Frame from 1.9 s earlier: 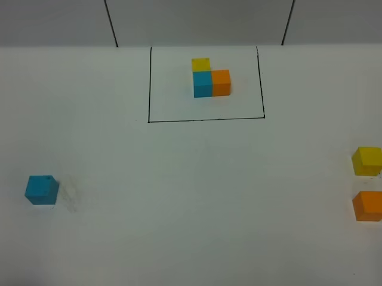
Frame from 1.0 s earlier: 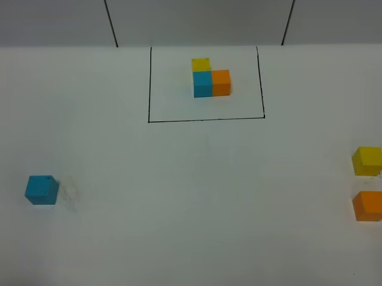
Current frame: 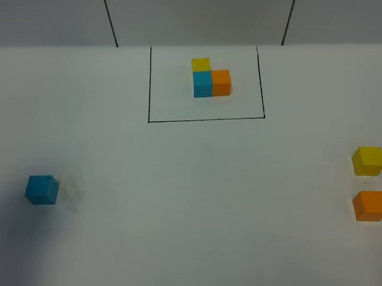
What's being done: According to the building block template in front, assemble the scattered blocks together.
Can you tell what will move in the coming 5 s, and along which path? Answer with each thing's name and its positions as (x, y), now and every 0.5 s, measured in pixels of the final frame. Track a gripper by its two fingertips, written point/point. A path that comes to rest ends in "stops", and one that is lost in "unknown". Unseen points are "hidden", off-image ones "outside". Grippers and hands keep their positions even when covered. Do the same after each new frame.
blue cube: (42, 190) (42, 190) (42, 190) (58, 185) (115, 168) (170, 152) (188, 184) (198, 202) stops
left gripper: outside (32, 171)/(0, 179) (47, 180)/(1, 188) (69, 183)/(26, 191) (123, 163)/(97, 175) (174, 145)/(166, 161) (190, 175)/(186, 195) (199, 192)/(197, 214) (201, 188)/(181, 199) (100, 139)/(70, 170) outside

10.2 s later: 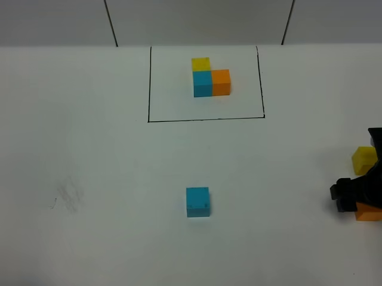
orange cube: (368, 206) (361, 204) (317, 193) (266, 185) (247, 191) (228, 197) (222, 200) (221, 201) (220, 202) hidden (223, 205)
right gripper: (346, 209)/(381, 208) (357, 209)/(368, 200) (322, 203)/(315, 181) (265, 196)/(267, 174) (246, 201)/(248, 180) (226, 205)/(229, 185) (220, 208)/(223, 188) (219, 210)/(222, 190) (218, 213)/(222, 189) (241, 198)/(239, 168) (308, 142)/(303, 130)

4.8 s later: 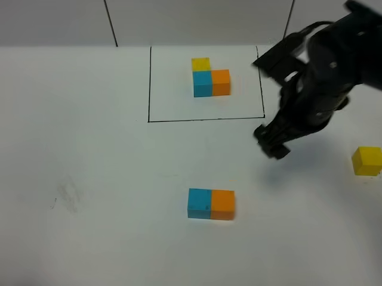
yellow cube: (368, 161) (368, 161) (368, 161) (368, 161) (368, 125) (286, 129) (229, 143) (204, 160) (199, 171) (200, 178) (202, 180)
right gripper: (281, 155)/(264, 138) (362, 118)/(381, 116) (353, 147)/(381, 145) (355, 162)/(381, 159) (356, 127)/(381, 124) (271, 129)/(301, 129) (214, 143)/(244, 144) (190, 161)/(218, 161) (185, 172)/(213, 172) (187, 178)/(214, 179) (188, 181)/(216, 183)

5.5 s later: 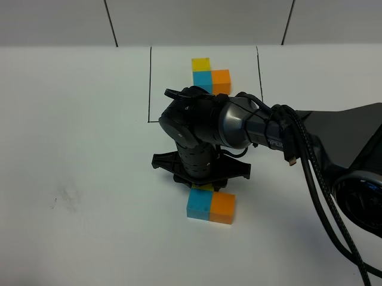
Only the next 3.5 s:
right gripper: (190, 184)/(217, 187) (185, 169)/(231, 170) (180, 155)/(245, 152) outside outside outside outside outside

